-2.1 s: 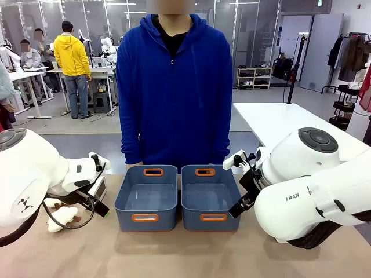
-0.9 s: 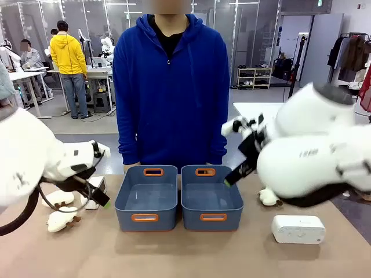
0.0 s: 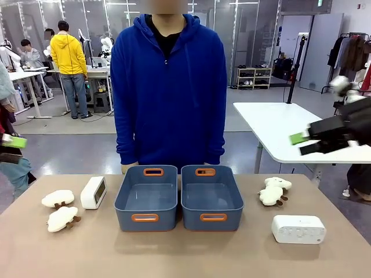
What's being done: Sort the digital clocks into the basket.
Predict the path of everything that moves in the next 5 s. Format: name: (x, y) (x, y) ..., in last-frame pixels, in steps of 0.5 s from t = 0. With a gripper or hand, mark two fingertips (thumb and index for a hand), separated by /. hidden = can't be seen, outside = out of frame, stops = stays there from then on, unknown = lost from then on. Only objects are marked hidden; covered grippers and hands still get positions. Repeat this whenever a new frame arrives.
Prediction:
white plush sheep: (58, 199) (58, 199) (58, 199) (70, 191) (101, 169) (132, 148) (180, 174) (212, 197) stops
hand on the left: (135, 173)/(130, 177) (130, 166)/(127, 170) (103, 167)/(95, 175) (84, 177)/(66, 190) (111, 161)/(98, 174) (138, 144)/(130, 157) (187, 173)/(184, 183) (213, 179)/(214, 186) (198, 134)/(201, 140) outside outside
hand on the right: (205, 172)/(209, 177) (203, 172)/(207, 177) (201, 170)/(205, 175) (204, 168)/(207, 173) (211, 169)/(215, 173) (219, 169)/(223, 174) (224, 168)/(228, 173) (225, 165)/(228, 170) (220, 160)/(221, 164) stops
robot's left gripper: (25, 146)/(21, 159) outside outside stops
robot's right gripper: (300, 152)/(291, 141) (351, 160)/(344, 145) (347, 160)/(340, 144) (348, 160)/(341, 144) (348, 161)/(341, 145) (348, 161)/(341, 145) (348, 161)/(341, 145) (348, 161)/(340, 146) (328, 168)/(319, 177) (309, 187)/(318, 210) (303, 205)/(316, 229)

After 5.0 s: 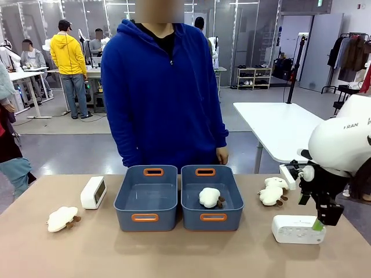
white digital clock with buttons: (299, 229) (299, 229) (299, 229) (299, 229) (311, 216) (325, 199) (334, 188) (326, 185) (284, 172) (221, 175) (159, 179)
white plush sheep: (278, 185) (278, 185) (276, 183) (275, 182) (250, 164) (219, 172) (199, 196) (196, 196) (202, 205) stops
hand on the left: outside (152, 173)/(149, 177) (155, 169)/(152, 173) (158, 165)/(155, 169) (158, 165)/(155, 170) (154, 165)/(151, 170) (150, 165)/(146, 170) (145, 169)/(141, 175) outside outside outside
hand on the right: (219, 160)/(221, 164) (221, 163)/(225, 167) (241, 171)/(250, 174) (260, 178)/(276, 180) (243, 162)/(257, 171) (212, 168)/(222, 181) (194, 180)/(201, 192) (210, 141)/(212, 151) (214, 147)/(213, 151) (223, 158)/(225, 162) (233, 170)/(237, 173)
robot's right gripper: (303, 205)/(316, 229) (296, 212)/(306, 235) (291, 231)/(294, 239) (292, 234)/(292, 234) (298, 218)/(302, 230) (322, 188)/(324, 198) (322, 185)/(323, 195) (321, 185)/(322, 195) (271, 166)/(273, 178) (194, 160)/(192, 171) (148, 174)/(145, 185)

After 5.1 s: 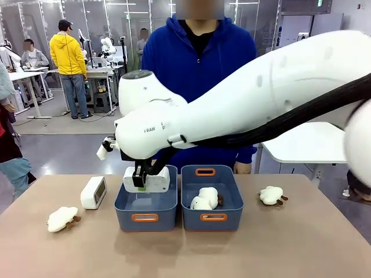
white digital clock with buttons: (146, 180) (144, 194) (144, 201) (143, 206) stops
white plush sheep: (63, 219) (63, 219) (63, 219) (63, 219) (63, 219) (62, 209) (65, 187) (108, 179) (160, 177) (200, 178) (197, 187)
hand on the left: outside outside outside (84, 175)/(77, 179) (78, 204)/(60, 214) (73, 203)/(59, 213) (73, 184)/(64, 192) (117, 177)/(107, 184) (169, 177)/(160, 184) (211, 181)/(201, 187) (206, 182)/(194, 186)
hand on the right: (235, 172)/(239, 175) (232, 174)/(237, 178) (228, 173)/(232, 177) (225, 172)/(228, 176) outside outside (213, 167)/(216, 171) (221, 168)/(225, 172) (230, 169)/(234, 173) (237, 170)/(241, 173) (237, 170)/(240, 173)
robot's right gripper: (146, 177)/(142, 188) (144, 193)/(141, 204) (145, 191)/(138, 208) (145, 189)/(139, 207) (145, 189)/(139, 207) (145, 189)/(139, 206) (162, 167)/(151, 182) (166, 166)/(154, 179) (166, 166)/(154, 179) (172, 163)/(157, 172) (202, 152)/(186, 154)

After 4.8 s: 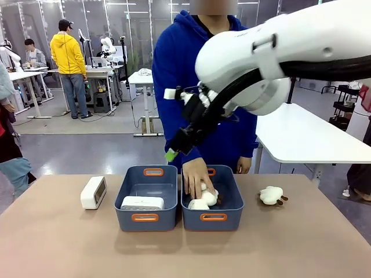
white plush sheep: (272, 196) (272, 196) (272, 196) (272, 196) (272, 196) (272, 196) (267, 192) (255, 177) (241, 148) (213, 175) (203, 193)
hand on the left: (214, 193)/(199, 198) (193, 164)/(187, 169) outside outside outside (161, 168)/(157, 173) (167, 166)/(163, 170) (171, 165)/(167, 169) (165, 166)/(161, 171) (154, 166)/(151, 171) (148, 166)/(144, 170)
hand on the right: (238, 170)/(242, 173) (234, 171)/(237, 174) (226, 168)/(231, 172) (224, 166)/(230, 171) (226, 168)/(232, 172) (246, 166)/(256, 172) (254, 179)/(264, 185) (248, 172)/(260, 179) (232, 144)/(245, 148) (208, 166)/(213, 178) (192, 188)/(201, 197)
robot's left gripper: outside outside outside outside outside (18, 147)/(0, 166) (18, 152)/outside (24, 155)/(3, 173) (37, 157)/(14, 173) (61, 166)/(37, 180) (93, 171)/(70, 178)
robot's right gripper: (185, 153)/(169, 158) (252, 155)/(238, 148) (300, 167)/(290, 151) stops

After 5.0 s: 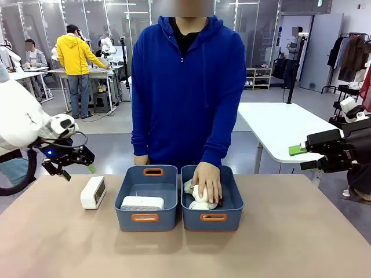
white digital clock with dark screen: (93, 192) (93, 192) (93, 192) (86, 187) (77, 180) (72, 175) (73, 171) (111, 172) (139, 174) (141, 174) (151, 181)
hand on the left: (148, 166)/(144, 170) (153, 165)/(150, 170) (163, 169)/(159, 174) (164, 171)/(160, 175) (163, 171)/(159, 175) (163, 171)/(159, 175) (166, 169)/(162, 173) (161, 167)/(157, 173) outside outside outside
hand on the right: (192, 188)/(201, 197) (201, 163)/(217, 174) (221, 161)/(226, 166) (227, 163)/(230, 166) (231, 166)/(233, 169) (233, 168)/(235, 172) (235, 171)/(239, 174) (230, 171)/(234, 175) (215, 171)/(219, 175) stops
robot's left gripper: (93, 171)/(70, 178) (99, 182)/(76, 185) (101, 192)/(86, 193) (97, 193)/(89, 193) (95, 187)/(83, 188) (62, 177)/(51, 178) (60, 176)/(56, 171) (110, 180)/(111, 169) (135, 178)/(137, 168) (138, 177)/(140, 169) (149, 184)/(149, 176)

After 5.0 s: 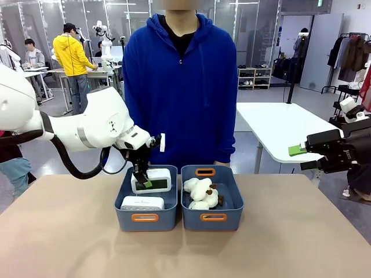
white digital clock with dark screen: (151, 181) (150, 190) (150, 193) stops
robot's left gripper: (149, 184)/(149, 176) (150, 190)/(151, 177) (150, 187)/(149, 173) (151, 188)/(151, 174) (151, 188)/(150, 173) (146, 165)/(144, 158) (102, 144)/(101, 147) (39, 160)/(37, 165) (33, 163)/(31, 168) stops

